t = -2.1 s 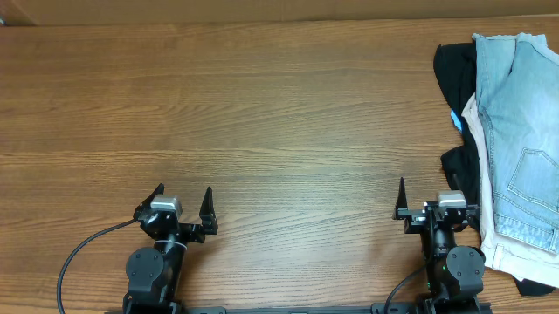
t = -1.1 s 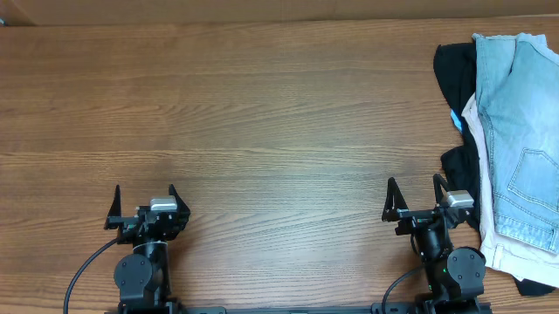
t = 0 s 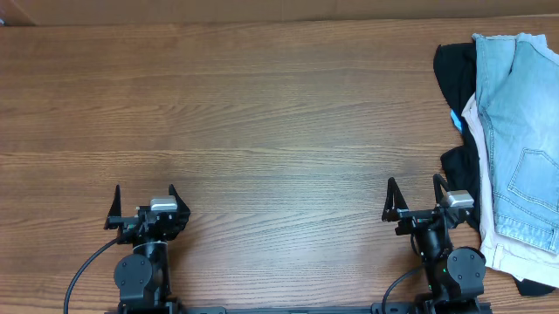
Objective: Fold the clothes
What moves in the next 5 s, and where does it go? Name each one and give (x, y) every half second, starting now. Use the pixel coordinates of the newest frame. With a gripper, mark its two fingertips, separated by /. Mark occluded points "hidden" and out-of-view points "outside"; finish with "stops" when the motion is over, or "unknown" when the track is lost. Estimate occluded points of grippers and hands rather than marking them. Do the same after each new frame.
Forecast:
robot's left gripper: (120, 187)/(170, 187) (120, 187)/(170, 187) (120, 187)/(170, 187) (119, 188)/(169, 187) (103, 193)/(153, 189) (108, 191)/(158, 188) (151, 186)/(194, 184) (152, 168)/(198, 171) (171, 115)/(214, 122) (176, 117)/(215, 116) (184, 126)/(220, 123)
robot's right gripper: (391, 179)/(434, 176) (391, 179)/(434, 176) (391, 179)/(434, 176) (391, 179)/(434, 176) (393, 177)/(437, 173) (390, 179)/(433, 174) (382, 182)/(424, 173) (386, 166)/(432, 154) (385, 111)/(434, 105) (429, 74)/(477, 84) outside

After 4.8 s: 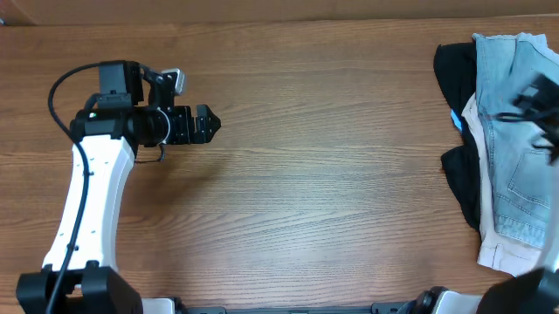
light blue denim shorts: (522, 140) (522, 140) (522, 140) (522, 133) (516, 128) (428, 141) (342, 172) (326, 178) stops
robot's left gripper: (182, 126)/(219, 123) (184, 124)/(221, 121) (184, 123)/(221, 120) (184, 120)/(220, 118) (184, 113)/(219, 111) (170, 101)/(206, 98) (119, 102)/(156, 91) (124, 98)/(158, 88) (217, 81)/(256, 93) (273, 65)/(314, 90) (303, 55)/(338, 77)
robot's right gripper: (537, 95)/outside outside (551, 210)/outside (549, 203)/(550, 204) (499, 124)/(499, 125) (351, 130)/(352, 130) (254, 190)/(260, 187) (252, 184)/(273, 175) (351, 122)/(393, 124) (426, 104)/(468, 123) (440, 114)/(484, 137)

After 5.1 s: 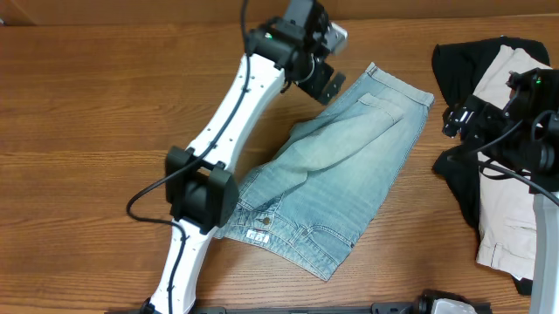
light blue denim shorts: (326, 178) (326, 178) (332, 183) (334, 184) (334, 184) (334, 184) (334, 184) (332, 180) (316, 164) (290, 142) (273, 127)
robot's left gripper: (306, 68)/(338, 91) (338, 131)/(353, 145) (347, 163)/(358, 172) (317, 84)/(349, 102) (290, 110)/(315, 124) (300, 128)/(322, 142) (311, 139)/(319, 145) (315, 139)/(315, 139) (280, 85)/(280, 85) (248, 65)/(285, 77) (300, 76)/(335, 97)
robot's right gripper: (445, 114)/(489, 137) (487, 113)/(530, 144) (509, 115)/(548, 151) stops

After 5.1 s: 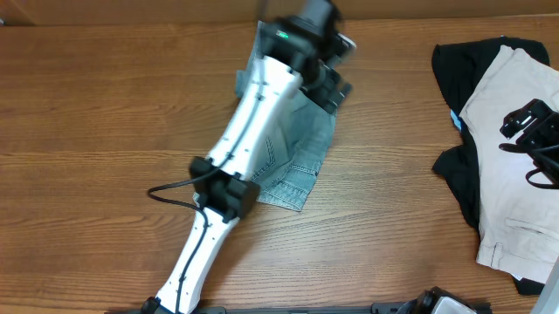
light blue denim shorts: (273, 127) (274, 127) (275, 127) (278, 120) (278, 120) (277, 120) (276, 121) (271, 122) (250, 120) (219, 120) (212, 120)
robot's left gripper: (308, 82)/(341, 105) (291, 98)/(322, 115) (302, 119)/(308, 122) (299, 88)/(305, 90) (266, 59)/(284, 65) (306, 110)/(323, 120) (299, 130)/(309, 136) (283, 115)/(283, 115) (171, 77)/(171, 77) (66, 107)/(99, 94) (124, 88)/(163, 73)
robot's right gripper: (507, 118)/(545, 154) (507, 118)/(545, 154) (506, 118)/(545, 154) (506, 118)/(545, 154) (506, 119)/(544, 155) (506, 119)/(544, 155) (506, 119)/(544, 155) (506, 119)/(544, 155) (502, 119)/(540, 155) (482, 113)/(521, 144) (346, 131)/(383, 134)

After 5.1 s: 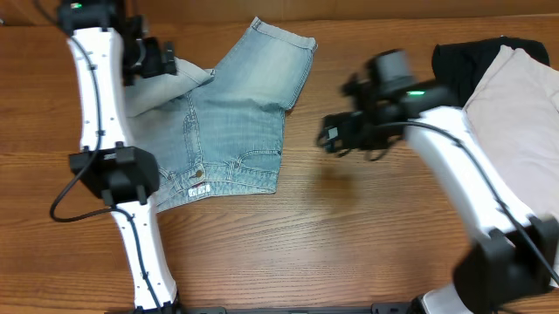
light blue denim shorts: (210, 120) (210, 120) (210, 120) (210, 120) (210, 120) (210, 120) (210, 120) (215, 125) (285, 142) (337, 154) (337, 154)
robot's left gripper: (138, 83)/(179, 72) (143, 79)/(185, 70) (142, 79)/(184, 71) (142, 79)/(184, 71) (142, 78)/(184, 71) (142, 79)/(184, 72) (142, 81)/(184, 74) (142, 81)/(184, 74) (174, 76)/(212, 73) (249, 91)/(281, 105) (261, 112)/(288, 128)
robot's right gripper: (313, 146)/(348, 143) (272, 165)/(304, 151) (280, 170)/(309, 155) (327, 171)/(361, 168) (310, 165)/(339, 164) (261, 179)/(287, 174) (265, 179)/(286, 181) (276, 183)/(277, 183) (391, 159)/(392, 160) (420, 146)/(452, 162) (418, 146)/(449, 161)

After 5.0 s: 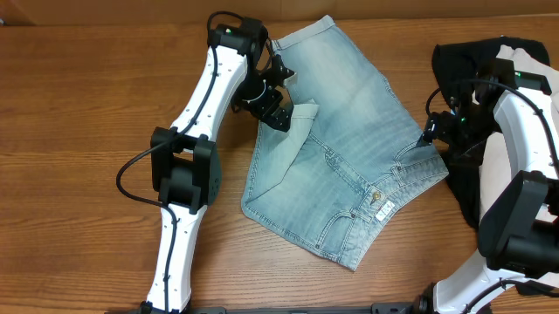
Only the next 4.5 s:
light blue denim shorts: (337, 154) (337, 154) (337, 153) (320, 147) (298, 140) stops
robot's left gripper: (261, 112)/(288, 128) (260, 119)/(286, 133) (267, 126)/(267, 127) (208, 88)/(213, 88) (167, 107)/(178, 105) (111, 118)/(152, 105) (163, 59)/(203, 58) (282, 41)/(314, 61) (298, 81)/(326, 100) (260, 100)/(294, 110)
robot's right gripper: (418, 146)/(449, 161) (417, 145)/(448, 160) (417, 145)/(448, 160) (415, 143)/(446, 158) (404, 141)/(432, 156) (323, 150)/(353, 153) (325, 184)/(354, 189) (331, 162)/(361, 170) (393, 135)/(422, 152) (393, 133)/(422, 150)

